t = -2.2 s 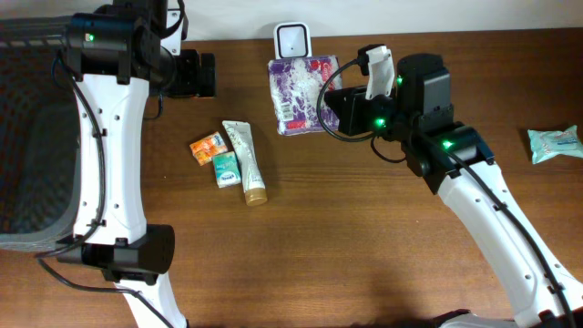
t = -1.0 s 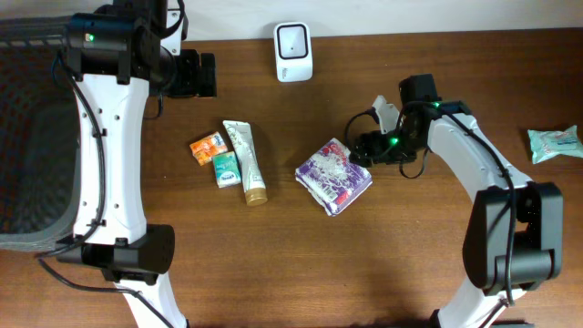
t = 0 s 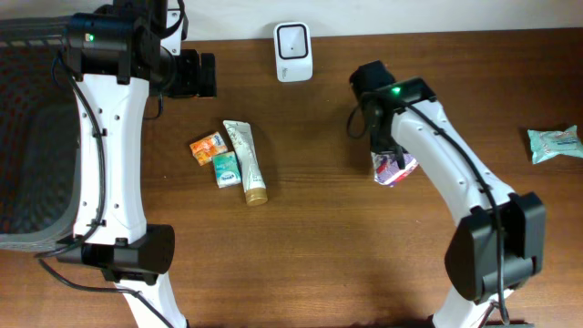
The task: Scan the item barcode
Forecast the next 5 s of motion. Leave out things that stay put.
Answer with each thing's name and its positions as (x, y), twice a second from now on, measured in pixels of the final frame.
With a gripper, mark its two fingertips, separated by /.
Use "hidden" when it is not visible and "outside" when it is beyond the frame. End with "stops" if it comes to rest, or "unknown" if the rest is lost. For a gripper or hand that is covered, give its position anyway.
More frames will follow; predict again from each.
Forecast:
purple and red soft pack: (393, 156) (385, 162) (371, 162) (357, 161) (315, 79) (300, 36) (428, 58) (526, 98) stops
white tube with gold cap: (246, 161) (246, 161) (246, 161) (246, 161) (246, 161) (246, 161) (246, 161) (246, 161) (246, 161) (278, 161) (309, 160)
robot's right gripper: (408, 143)/(408, 143) (376, 151)/(393, 149) (333, 129)/(374, 130) (363, 156)/(381, 161) (336, 79)/(336, 79) (311, 34)/(311, 34) (419, 34)/(419, 34) (531, 75)/(532, 110) (492, 43)/(511, 71) (274, 119)/(305, 118) (251, 161)/(259, 160)

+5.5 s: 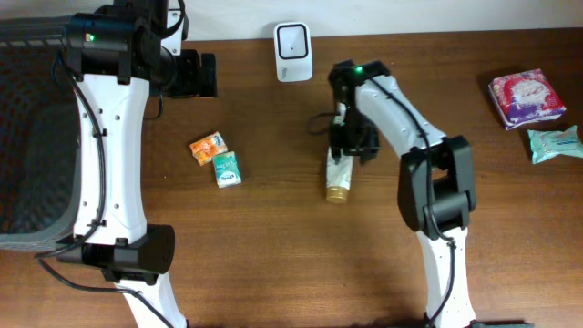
robot's right gripper: (336, 163)/(354, 163) (305, 157)/(348, 153) (294, 134)/(340, 131) (290, 125)/(336, 122) (294, 140)/(338, 136) (317, 152)/(358, 152) (325, 153)/(365, 152) (341, 157)/(380, 160) (329, 165)/(367, 166) (329, 159)/(367, 162) (329, 145)/(366, 150)

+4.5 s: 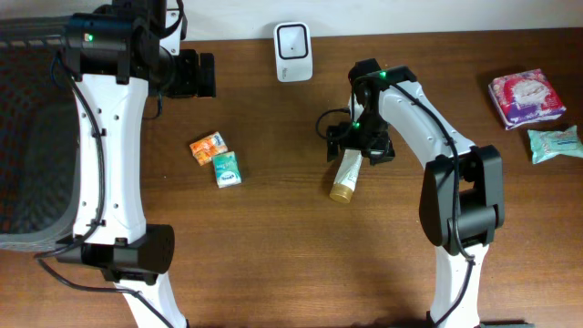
white tube with gold cap: (351, 159) (350, 159) (349, 159) (327, 161) (302, 170) (299, 175) (295, 177) (286, 180) (287, 180) (286, 180) (301, 174)
robot's right gripper: (329, 159)/(367, 162) (329, 145)/(366, 150) (336, 153)/(365, 156) (339, 157)/(340, 157) (297, 168)/(330, 163) (288, 167)/(289, 167) (300, 145)/(300, 145) (278, 170)/(279, 169) (284, 149)/(323, 148) (280, 178)/(306, 181) (302, 174)/(302, 174)

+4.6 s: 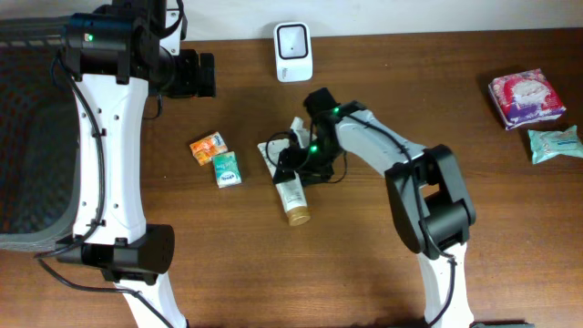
white tube with gold cap: (285, 180) (304, 173) (324, 165) (340, 159) (346, 160) (353, 160) (355, 160) (334, 163) (336, 163) (328, 164) (312, 135)
robot's right gripper: (275, 182)/(297, 184) (321, 162)/(321, 162) (318, 147)/(358, 147) (314, 146)/(353, 145) (338, 155)/(342, 155) (348, 162)/(358, 160) (354, 119)/(373, 119) (330, 158)/(331, 158) (337, 143)/(374, 149) (321, 163)/(336, 168) (312, 140)/(312, 140)

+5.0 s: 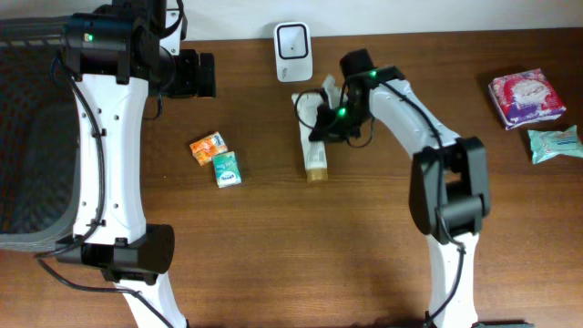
white tube with gold cap: (312, 135) (299, 135) (287, 136) (277, 137) (280, 136) (283, 136) (293, 141) (309, 150) (340, 172) (327, 150) (312, 140)
robot's right gripper: (312, 140)/(312, 140) (308, 125)/(308, 125) (296, 134)/(296, 134) (279, 139)/(279, 139) (283, 139)/(283, 139) (283, 139)/(283, 139) (283, 139)/(284, 139) (301, 146)/(301, 146) (352, 170)/(352, 170) (331, 151)/(331, 151) (309, 141)/(310, 141)

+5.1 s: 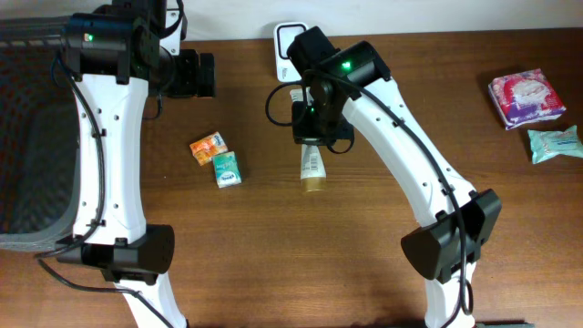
white tube with gold cap: (310, 139) (306, 139) (313, 154) (331, 179) (342, 179) (337, 175) (318, 163) (322, 174) (341, 173) (326, 142) (310, 82)
robot's right gripper: (309, 141)/(309, 141) (302, 139)/(303, 139) (312, 158)/(312, 158) (332, 166)/(348, 165) (314, 167)/(355, 166) (337, 174)/(348, 174) (308, 156)/(308, 156) (323, 173)/(329, 177) (331, 160)/(360, 158) (339, 170)/(341, 170) (288, 41)/(288, 41)

